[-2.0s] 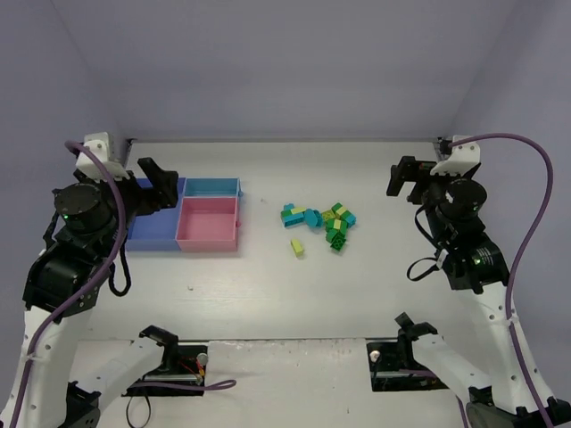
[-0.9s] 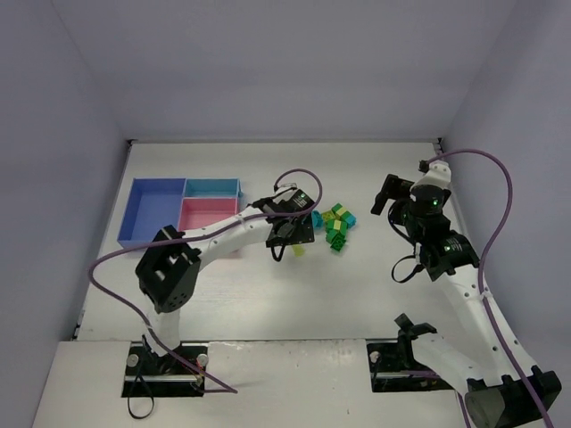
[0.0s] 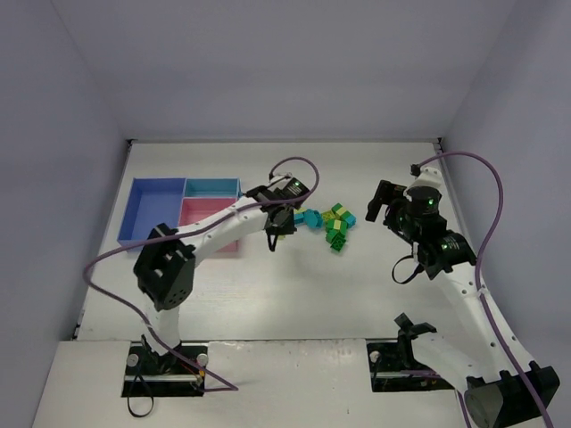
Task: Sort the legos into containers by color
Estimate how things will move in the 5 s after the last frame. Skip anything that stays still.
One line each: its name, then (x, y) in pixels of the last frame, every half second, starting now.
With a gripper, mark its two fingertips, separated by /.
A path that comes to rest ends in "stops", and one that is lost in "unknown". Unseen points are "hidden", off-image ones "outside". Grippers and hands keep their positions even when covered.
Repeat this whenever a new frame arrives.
lime rectangular brick: (281, 233) (209, 230) (205, 228) (205, 228) (205, 228) (205, 228) (205, 228) (205, 228) (205, 228) (205, 228) hidden
green oblong brick: (338, 243) (338, 243) (338, 243) hidden hidden hidden hidden hidden (150, 216) hidden (141, 222)
robot's left gripper: (277, 230)/(283, 230) (201, 219)/(215, 218) (200, 213)/(228, 213) (260, 219)/(288, 227) (323, 247)/(344, 257) (328, 246)/(343, 252) (308, 247)/(317, 251) (201, 188)/(211, 186) (146, 214)/(161, 207) (200, 195)/(225, 194) (304, 231)/(324, 243)
robot's right gripper: (370, 204)/(405, 212) (366, 206)/(401, 212) (361, 218)/(392, 224) (360, 226)/(385, 234) (377, 220)/(403, 233) (384, 221)/(409, 235) (385, 221)/(411, 235) (382, 219)/(409, 232) (378, 218)/(406, 231) stops

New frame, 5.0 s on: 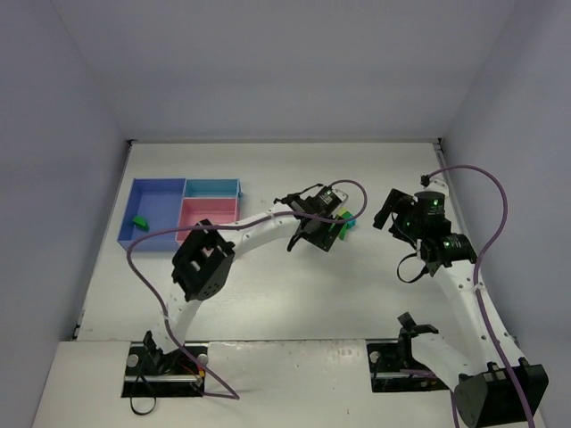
robot's left gripper: (304, 234)/(324, 245) (313, 233)/(327, 241) (293, 233)/(299, 236) (155, 194)/(162, 192) (151, 209)/(173, 201) (260, 203)/(285, 201) (296, 222)/(319, 216) (301, 221)/(322, 214) (310, 216)/(314, 214) (294, 218)/(297, 218) (298, 201)/(318, 210)
robot's right gripper: (377, 216)/(406, 228) (376, 216)/(406, 228) (376, 217)/(407, 228) (368, 217)/(398, 227) (366, 217)/(396, 227) (365, 218)/(395, 227) (365, 219)/(395, 229) stops

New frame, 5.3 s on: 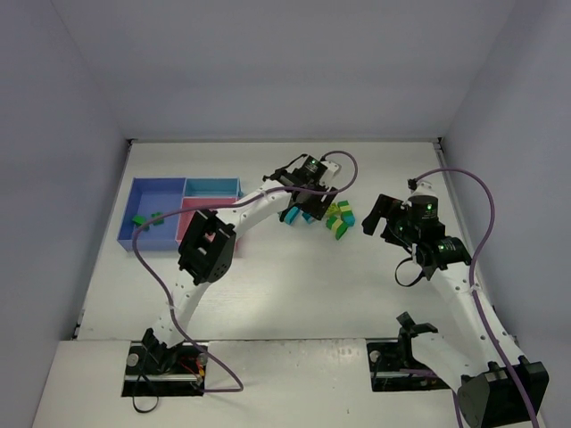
teal rounded brick: (311, 214) (310, 214) hidden hidden (211, 189) (214, 192) (217, 193) hidden hidden hidden hidden
robot's left gripper: (302, 204)/(320, 216) (306, 210)/(313, 215) (250, 173)/(259, 171) (206, 183)/(211, 177) (206, 189)/(215, 177) (212, 190)/(224, 179) (295, 189)/(312, 193) (277, 200)/(293, 206) (237, 216)/(256, 219) (232, 224)/(251, 227) (229, 226)/(248, 228)
robot's right gripper: (363, 223)/(394, 232) (363, 223)/(394, 232) (364, 222)/(394, 231) (364, 222)/(394, 231) (365, 222)/(396, 231) (365, 222)/(396, 231) (368, 224)/(392, 231) (346, 215)/(366, 217) (318, 211)/(342, 210) stops

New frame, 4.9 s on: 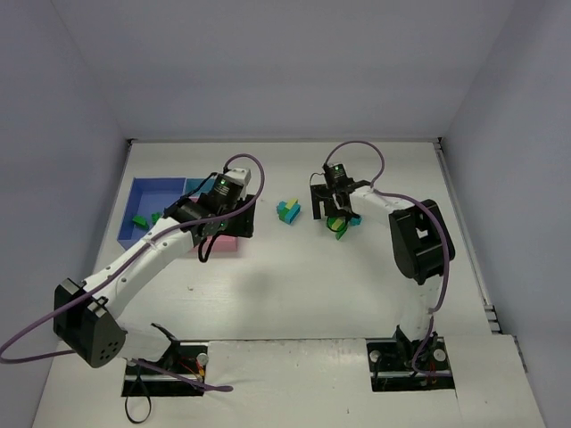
green square brick: (332, 222) (332, 222) (332, 222) hidden (332, 222) (332, 222) (332, 222) (327, 221) (304, 209) (285, 213) (285, 213)
small lime square brick: (337, 226) (337, 226) (337, 226) hidden (337, 226) hidden hidden hidden hidden (293, 212) (293, 212)
robot's left gripper: (231, 225)/(250, 228) (218, 225)/(237, 226) (183, 213)/(203, 210) (160, 225)/(181, 219) (180, 222)/(202, 216) (211, 219)/(235, 217) (217, 221)/(241, 220) (217, 224)/(241, 224) (240, 218)/(262, 217) (269, 208)/(288, 204) (283, 207)/(294, 205)
robot's right gripper: (319, 217)/(345, 214) (327, 212)/(341, 209) (273, 196)/(285, 189) (212, 227)/(227, 212) (255, 213)/(277, 197) (335, 219)/(359, 212) (332, 228)/(349, 219) (332, 233)/(343, 226) (304, 215)/(315, 206) (292, 220)/(303, 210) (290, 221)/(300, 210)

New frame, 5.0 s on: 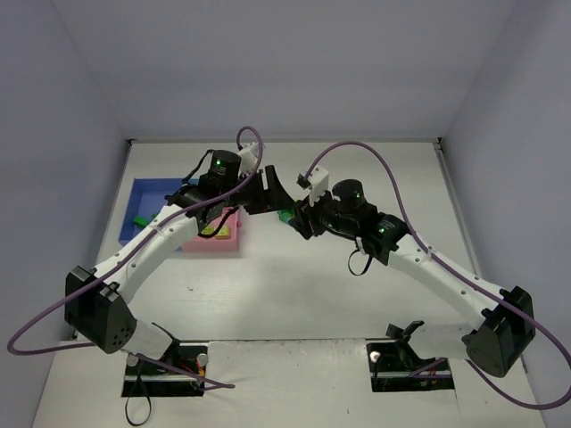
green square brick: (285, 213) (283, 212) (268, 207) (243, 200) (242, 209) (247, 218) (261, 223) (265, 224) (268, 225) (259, 223) (217, 208)
small lime square brick: (293, 212) (291, 213) (276, 209) (252, 201) (252, 209) (256, 219) (269, 226) (273, 226) (276, 227) (280, 231) (291, 238)
robot's left gripper: (280, 207)/(295, 204) (287, 207)/(293, 206) (267, 199)/(273, 197) (238, 192)/(245, 190) (238, 208)/(245, 206) (244, 212)/(250, 210) (258, 218)/(265, 217) (265, 217)/(271, 216) (266, 217)/(272, 216) (263, 219)/(270, 218) (203, 202)/(211, 199)
robot's right gripper: (290, 221)/(301, 210) (291, 221)/(302, 211) (299, 228)/(309, 218) (297, 233)/(308, 223) (298, 254)/(308, 247) (288, 253)/(309, 240) (278, 223)/(297, 197) (273, 237)/(286, 211) (273, 231)/(278, 222) (282, 238)/(287, 229) (291, 242)/(297, 233)

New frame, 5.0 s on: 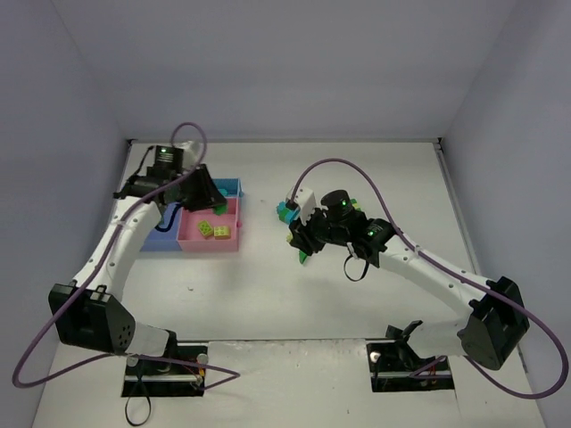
green square brick: (219, 208) (144, 213) (155, 230) hidden hidden (155, 230) stops
small lime square brick: (291, 238) (289, 236) (259, 224) (214, 220) (195, 215) stops
robot's left gripper: (212, 204)/(220, 201) (135, 212)/(150, 203) (121, 210)/(148, 192) (139, 245)/(169, 229) (201, 232)/(232, 232) (280, 235)/(306, 244) (303, 242)/(305, 242) (285, 236)/(310, 244) (293, 237)/(313, 254) (304, 237)/(315, 257) (303, 246)/(307, 253)
robot's right gripper: (291, 242)/(297, 233) (289, 241)/(294, 233) (259, 226)/(264, 218) (209, 226)/(222, 209) (273, 195)/(297, 186) (367, 211)/(396, 218) (375, 219)/(404, 228) (370, 221)/(398, 229) (368, 222)/(396, 229) stops

